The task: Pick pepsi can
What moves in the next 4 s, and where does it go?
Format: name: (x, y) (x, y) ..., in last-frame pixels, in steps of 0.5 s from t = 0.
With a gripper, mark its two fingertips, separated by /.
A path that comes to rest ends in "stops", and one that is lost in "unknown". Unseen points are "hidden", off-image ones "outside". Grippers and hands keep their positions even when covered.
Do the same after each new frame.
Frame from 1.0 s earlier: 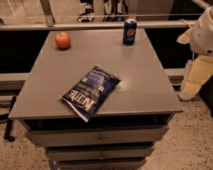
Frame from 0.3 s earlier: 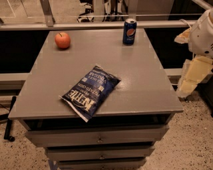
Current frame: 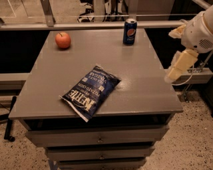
robot gripper: (168, 80)/(169, 34) (153, 62)/(162, 25) (145, 52)/(158, 21) (143, 51)/(157, 22) (136, 50)/(152, 26) (129, 45)/(148, 26) (126, 40)/(142, 26) (125, 35)/(135, 26) (124, 32)/(128, 26)

